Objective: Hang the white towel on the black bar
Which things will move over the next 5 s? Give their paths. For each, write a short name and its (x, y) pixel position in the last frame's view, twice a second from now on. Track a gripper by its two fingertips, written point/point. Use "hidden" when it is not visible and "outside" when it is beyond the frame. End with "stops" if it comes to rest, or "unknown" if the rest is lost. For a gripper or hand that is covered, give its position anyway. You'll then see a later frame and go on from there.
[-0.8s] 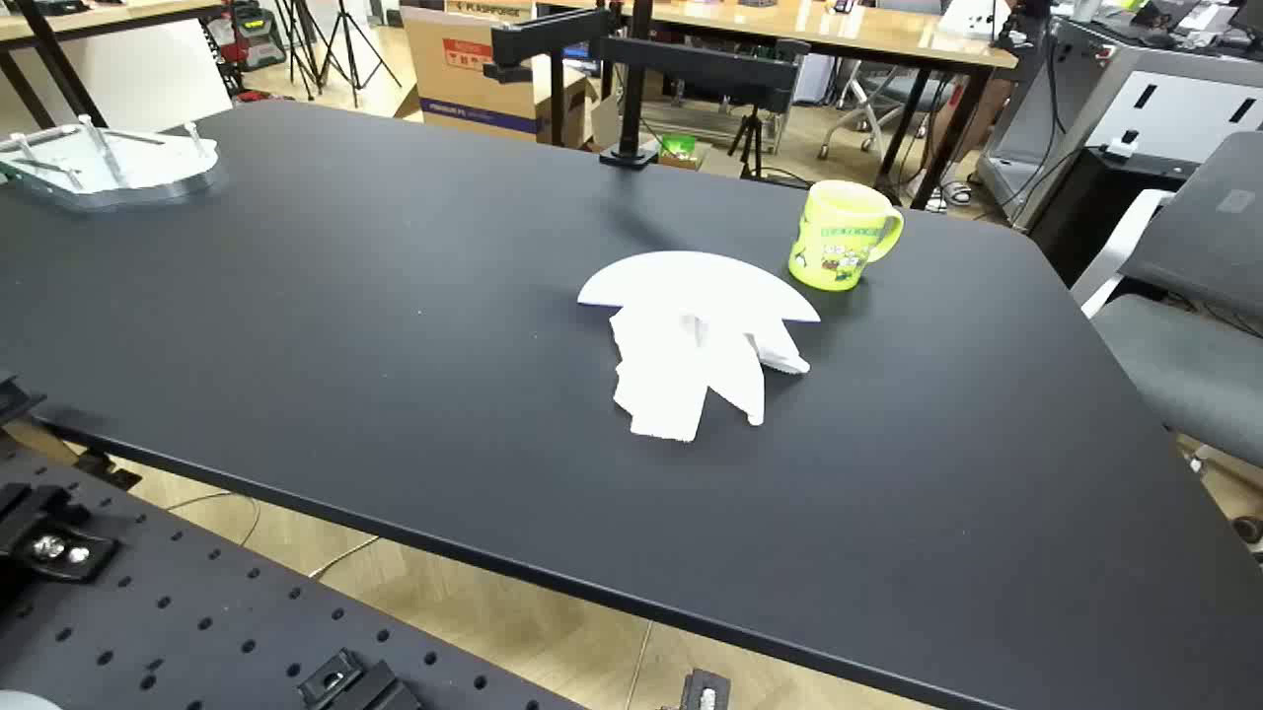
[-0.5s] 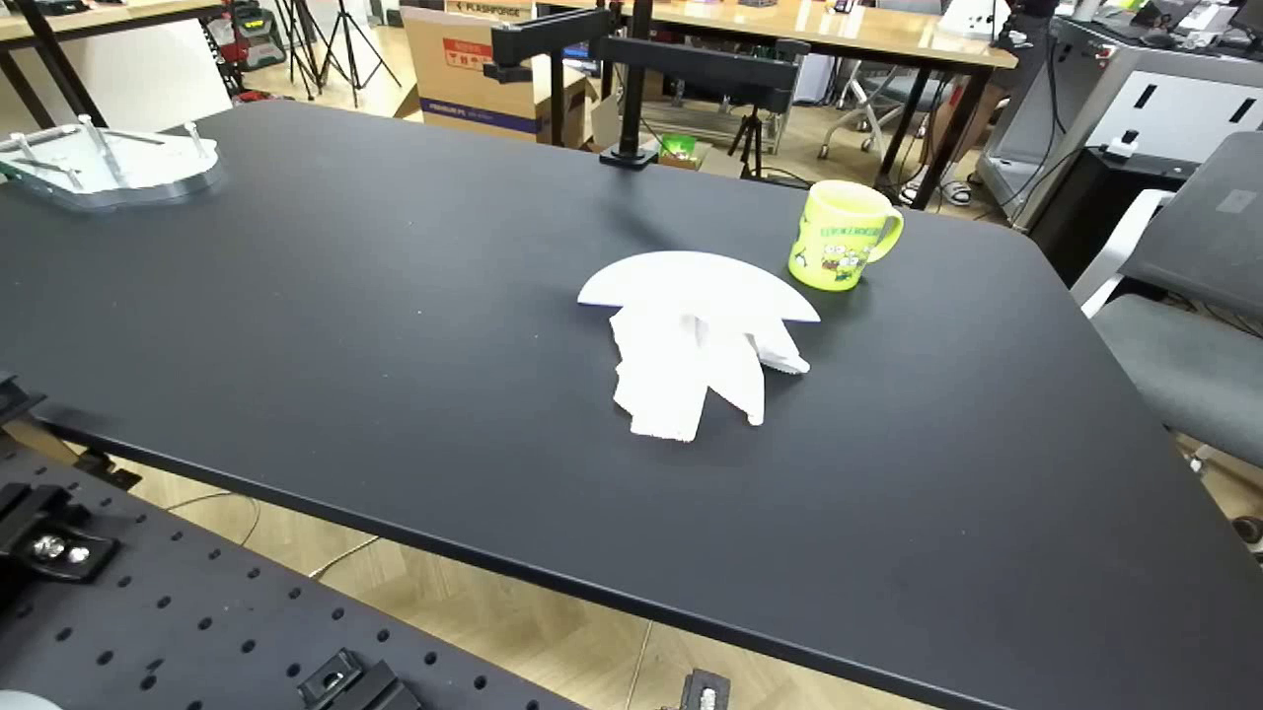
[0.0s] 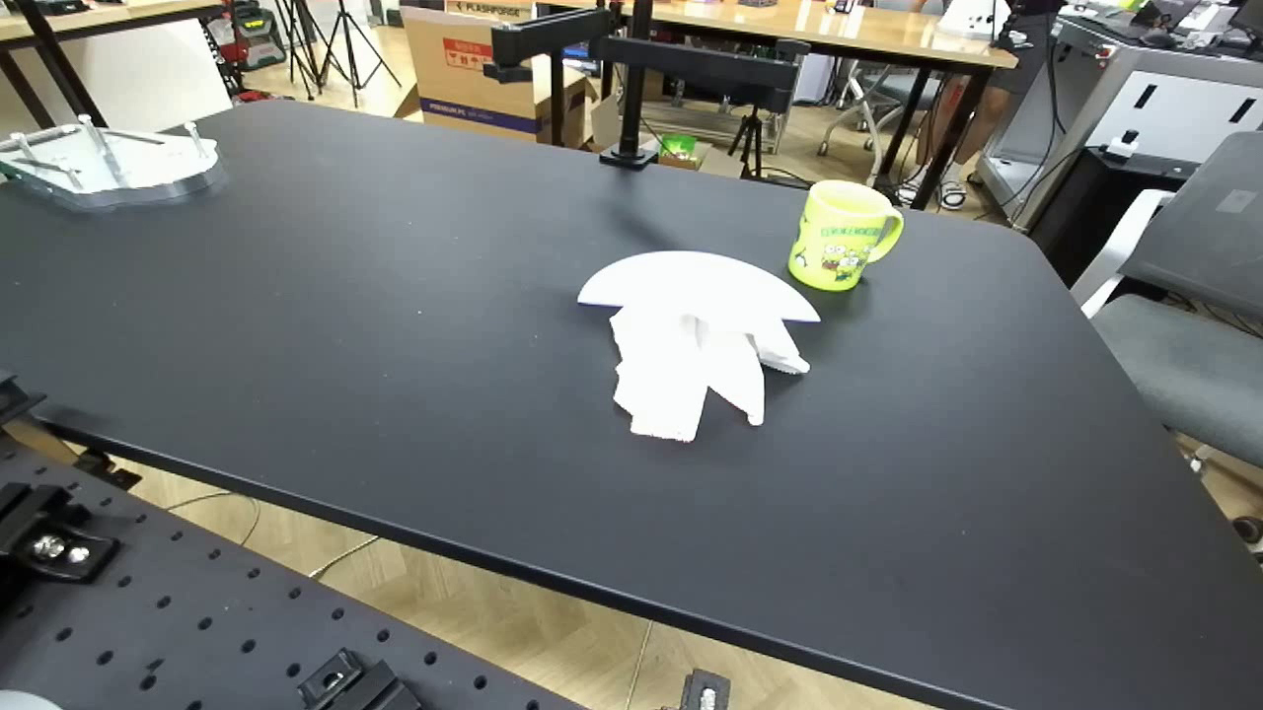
gripper: outside outside outside outside outside outside (890, 88)/(750, 77) (853, 130)/(726, 125) (833, 161)/(717, 143) (788, 256)/(697, 222) (783, 305)/(697, 272)

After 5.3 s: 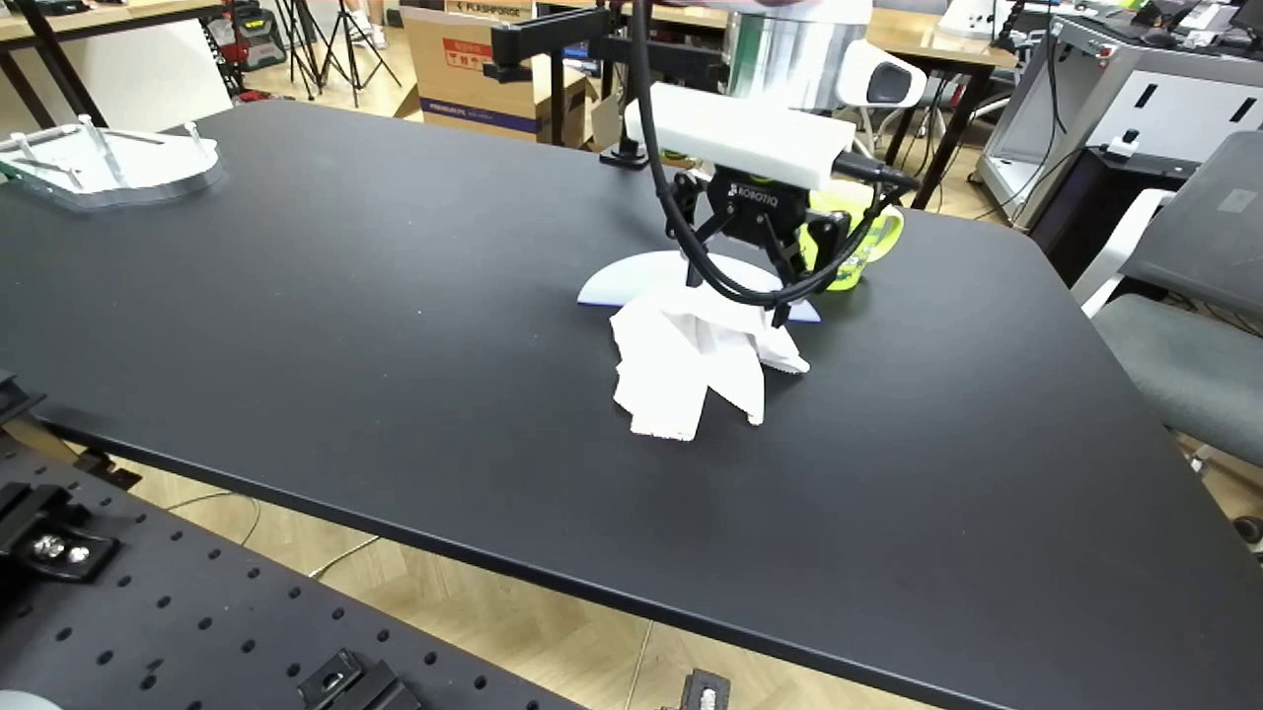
white towel: (697, 357) (698, 358) (690, 328) (648, 194) (579, 56) (540, 33) (519, 23) (526, 35) (533, 43) stops
gripper: (778, 324)/(698, 292) (758, 328)/(722, 314) (732, 279)/(729, 278) (679, 119)/(676, 118) outside outside outside outside outside outside outside

